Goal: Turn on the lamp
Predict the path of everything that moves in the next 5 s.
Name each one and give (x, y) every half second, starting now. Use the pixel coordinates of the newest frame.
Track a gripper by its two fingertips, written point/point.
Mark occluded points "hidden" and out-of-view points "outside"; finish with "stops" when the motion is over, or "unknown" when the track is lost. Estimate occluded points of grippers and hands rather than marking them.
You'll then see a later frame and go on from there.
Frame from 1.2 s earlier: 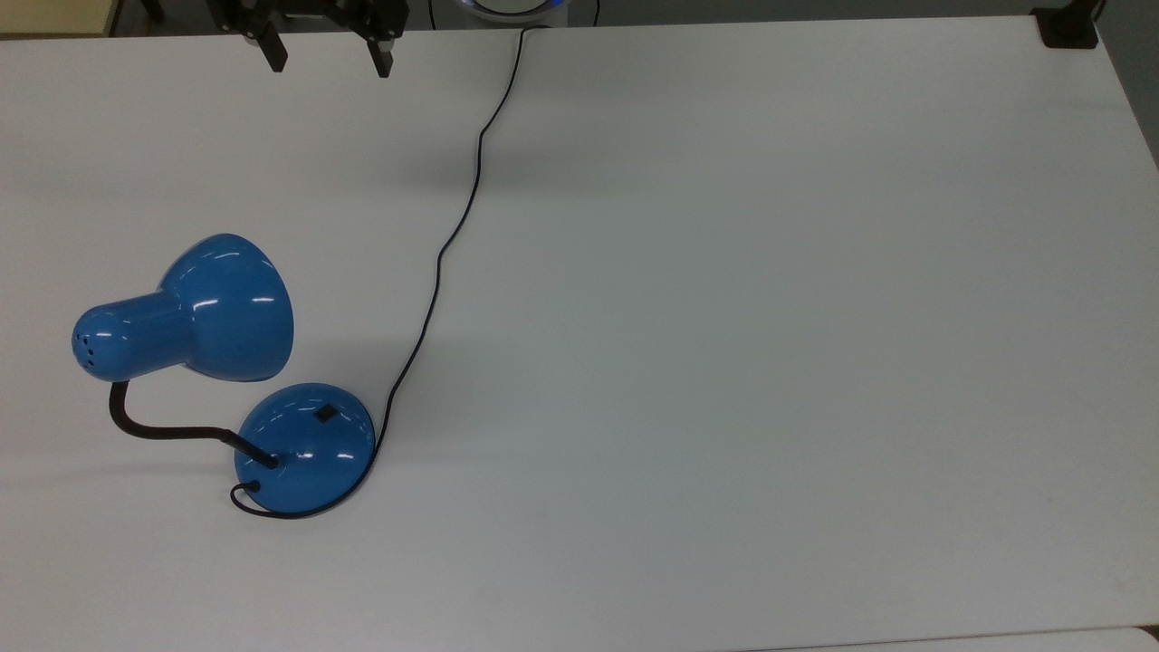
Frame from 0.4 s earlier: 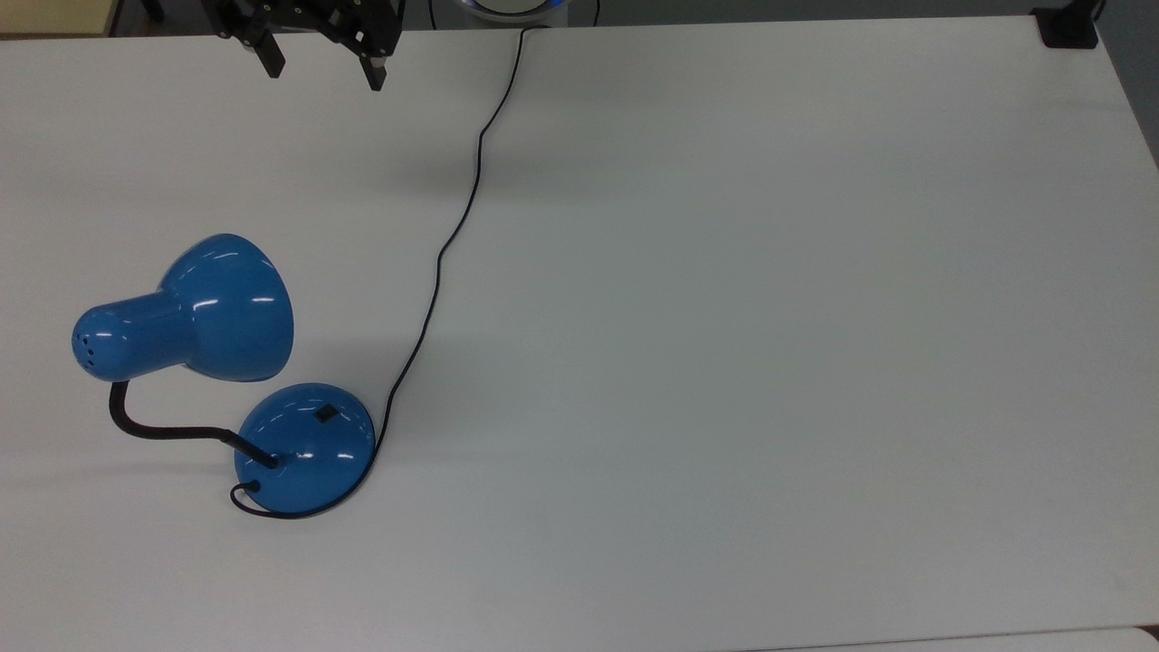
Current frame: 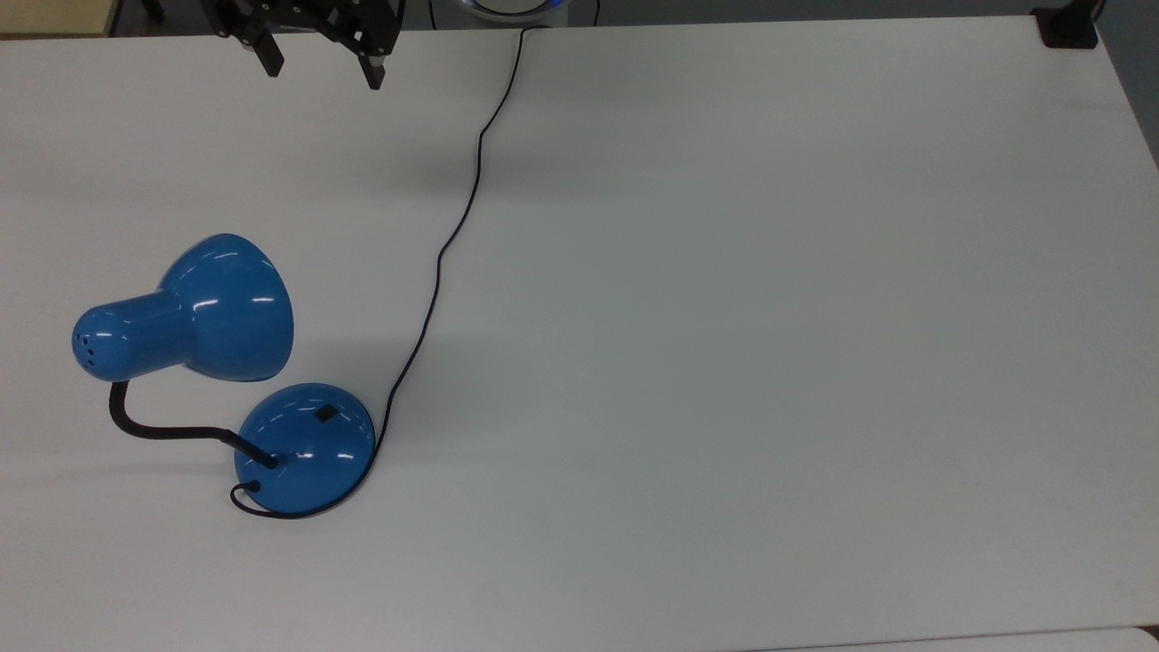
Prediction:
gripper: (282, 70)/(374, 82) (307, 76)/(360, 83) (345, 73)/(346, 73) (337, 141)/(338, 141) (350, 214)/(350, 214) (342, 290)/(342, 290) (325, 348)/(325, 349) (319, 384)/(320, 385) (320, 409)/(320, 410) (320, 417)/(321, 417) (315, 419)/(316, 419)

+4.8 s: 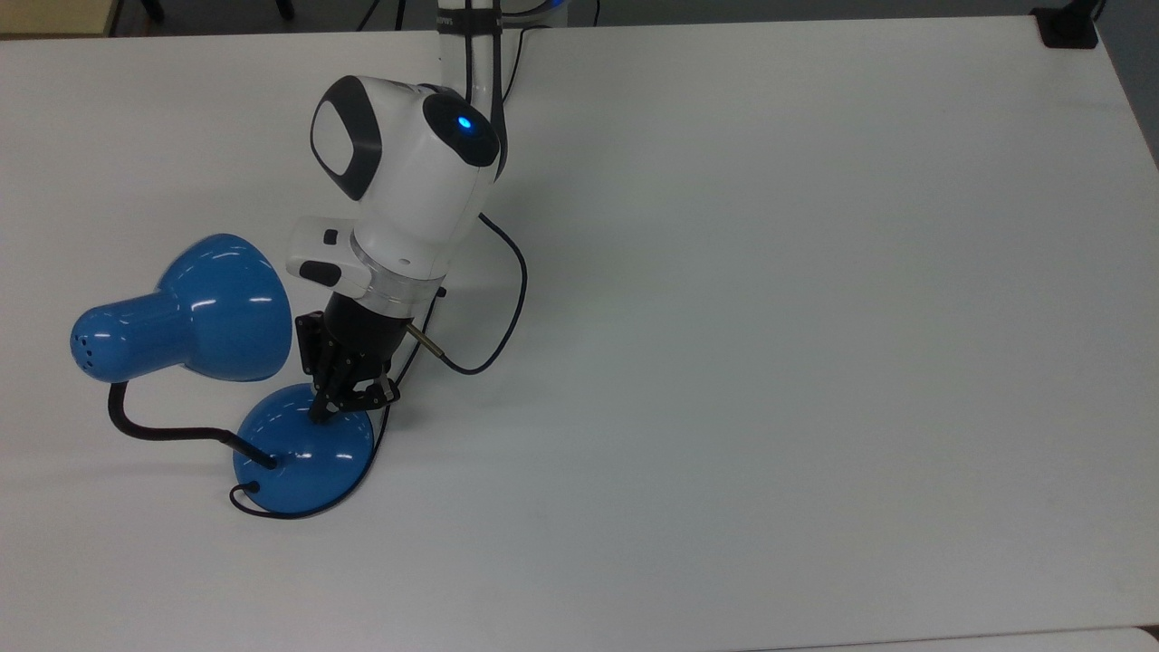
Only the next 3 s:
gripper: (318, 417)/(319, 418) (313, 421)/(313, 421) (304, 413)/(304, 413) (374, 316)/(378, 319) (381, 240)/(402, 262) (375, 119)/(450, 146) (268, 61)/(364, 65)

